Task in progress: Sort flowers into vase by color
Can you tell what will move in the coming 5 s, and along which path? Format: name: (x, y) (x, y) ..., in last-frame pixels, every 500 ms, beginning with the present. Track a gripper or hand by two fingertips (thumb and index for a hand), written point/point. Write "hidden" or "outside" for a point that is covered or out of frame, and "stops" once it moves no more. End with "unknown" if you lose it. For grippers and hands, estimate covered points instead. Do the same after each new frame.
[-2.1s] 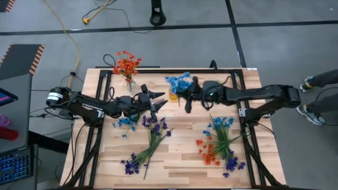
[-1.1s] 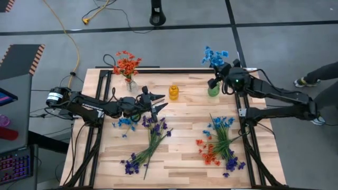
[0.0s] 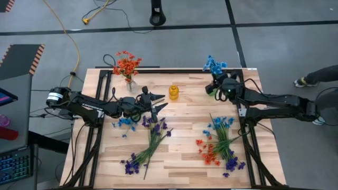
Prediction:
robot's left gripper: (165, 96)/(168, 103) (165, 96)/(168, 103) (165, 96)/(168, 103) (165, 96)/(168, 103) (165, 96)/(168, 103) (165, 96)/(168, 103) (165, 96)/(168, 103) (165, 95)/(168, 102) (165, 95)/(168, 102) (161, 98)/(164, 104) (149, 102)/(152, 107)
robot's right gripper: (212, 74)/(213, 74) (212, 75)/(213, 74) (211, 76)/(215, 73) (211, 80)/(218, 76) (213, 84)/(220, 80) (215, 85)/(222, 81) (216, 92)/(223, 88) (214, 97)/(220, 92) (212, 101)/(218, 96) (206, 106)/(211, 101) (196, 109)/(200, 102)

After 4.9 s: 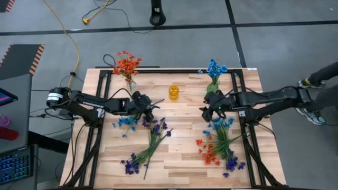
light blue flower bunch: (132, 119) (132, 119) (131, 119) (130, 118) (130, 118) (143, 109) (146, 111) (150, 115) (151, 116) stops
robot's left gripper: (151, 102)/(155, 107) (144, 104)/(147, 109) (140, 107)/(143, 112) (140, 109)/(142, 112) (142, 110)/(142, 110) (154, 103)/(155, 104) (159, 107)/(159, 107) (162, 106)/(162, 107) (162, 108)/(162, 108) (163, 108)/(163, 108) (164, 105)/(165, 109)
robot's right gripper: (199, 109)/(203, 102) (188, 110)/(191, 103) (185, 112)/(189, 105) (184, 112)/(187, 105) (183, 111)/(186, 104) (178, 112)/(180, 104) (172, 111)/(172, 102) (165, 111)/(163, 104) (166, 107)/(163, 101) (165, 105)/(164, 102) (166, 106)/(166, 105)

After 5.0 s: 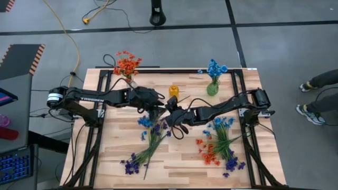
light blue flower bunch: (152, 117) (167, 106) (187, 88) (204, 74) (207, 75) (210, 77) (232, 84) (234, 75) (231, 73) (224, 72) (222, 71)
robot's left gripper: (164, 105)/(165, 109) (160, 97)/(161, 102) (159, 99)/(161, 104) (160, 99)/(161, 105) (160, 99)/(161, 105) (160, 100)/(161, 106) (160, 99)/(161, 104) stops
robot's right gripper: (166, 106)/(166, 105) (181, 103)/(181, 102) (196, 93)/(196, 92) (208, 82)/(209, 81) (205, 78)/(206, 77) (206, 74)/(207, 73) (220, 77)/(220, 77) (221, 72)/(221, 71) (219, 71)/(219, 70) (215, 72)/(216, 71) (215, 71)/(216, 70)

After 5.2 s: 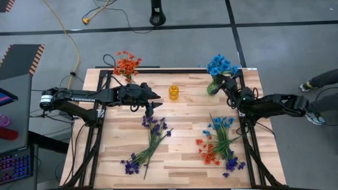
light blue flower bunch: (217, 69) (219, 67) (219, 67) (219, 67) (219, 68) (219, 69) (220, 69) (221, 69) (222, 69) stops
light blue flower bunch: (222, 70) (223, 69) (224, 69) (225, 73) (226, 79) (228, 84) (227, 87) (224, 87) (221, 87) (218, 86) (216, 85)
robot's right gripper: (214, 71)/(215, 71) (217, 70)/(218, 69) (217, 70)/(219, 69) (216, 71)/(221, 69) (218, 74)/(224, 73) (219, 78)/(225, 77) (219, 81)/(225, 80) (219, 81)/(225, 79) (217, 84)/(223, 81) (215, 86)/(221, 83) (215, 85)/(220, 83)

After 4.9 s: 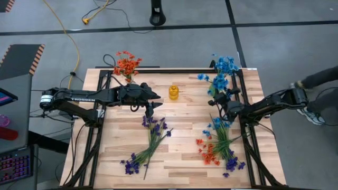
light blue flower bunch: (217, 86) (213, 82) (213, 82) (214, 81) stops
human hand: outside (308, 96)/(311, 101) (277, 137)/(279, 141) (299, 132)/(303, 137) (321, 128)/(327, 133) outside outside outside outside outside outside
robot's left gripper: (160, 98)/(162, 103) (160, 98)/(162, 103) (160, 98)/(162, 103) (161, 98)/(162, 103) (163, 95)/(165, 101) (163, 95)/(164, 100) (163, 95)/(164, 101) (156, 105)/(158, 110) (148, 124)/(151, 129) (151, 140)/(153, 145) (151, 145)/(153, 150)
robot's right gripper: (215, 86)/(221, 83) (210, 85)/(216, 81) (211, 84)/(217, 81) (208, 90)/(213, 86) (211, 87)/(217, 83) (211, 88)/(217, 84) (212, 94)/(218, 90) (209, 102)/(215, 98) (207, 105)/(212, 100) (195, 114)/(199, 107) (186, 129)/(187, 121)

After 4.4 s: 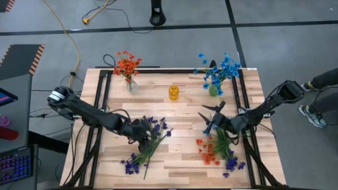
dark violet flower bunch: (139, 159) (139, 159) (139, 159) (139, 159) (137, 157) (140, 158) (146, 155) (152, 153) (155, 154) (156, 155) (157, 152)
robot's left gripper: (149, 136)/(152, 141) (151, 145)/(153, 150) (151, 146)/(153, 151) (152, 147)/(153, 149) (152, 149)/(152, 149) (156, 151)/(156, 151) (162, 145)/(162, 145) (169, 141)/(169, 141) (170, 142)/(170, 142) (170, 142)/(170, 142) (172, 140)/(173, 143)
robot's right gripper: (198, 112)/(202, 105) (188, 127)/(189, 118) (176, 136)/(176, 128) (170, 140)/(171, 131) (171, 140)/(171, 131) (171, 140)/(171, 131) (172, 147)/(171, 139) (173, 145)/(172, 138) (173, 141)/(172, 137) stops

